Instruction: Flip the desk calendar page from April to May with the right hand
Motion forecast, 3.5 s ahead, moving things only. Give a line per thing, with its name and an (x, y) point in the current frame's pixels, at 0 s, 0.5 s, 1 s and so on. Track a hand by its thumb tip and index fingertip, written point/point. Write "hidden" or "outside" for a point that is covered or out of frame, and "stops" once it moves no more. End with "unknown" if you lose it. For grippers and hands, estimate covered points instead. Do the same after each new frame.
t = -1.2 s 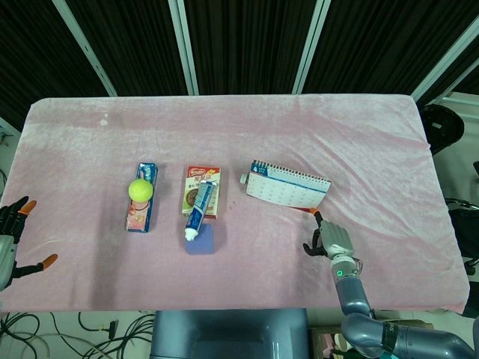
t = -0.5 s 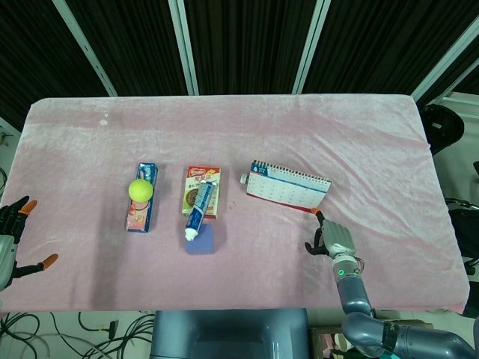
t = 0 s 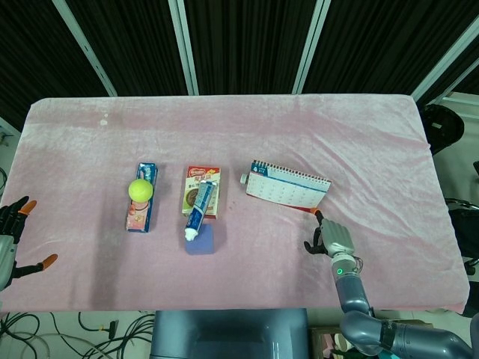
white spiral desk calendar: (287, 186) (284, 189) (287, 188) (293, 178) (294, 164) (287, 184) stops
right hand: (305, 242)/(311, 209) (301, 233)/(302, 210) (291, 227)/(292, 202) (297, 203)/(301, 159) (305, 197)/(308, 141) (314, 206)/(313, 154) (314, 207)/(313, 155) (351, 216)/(355, 159)

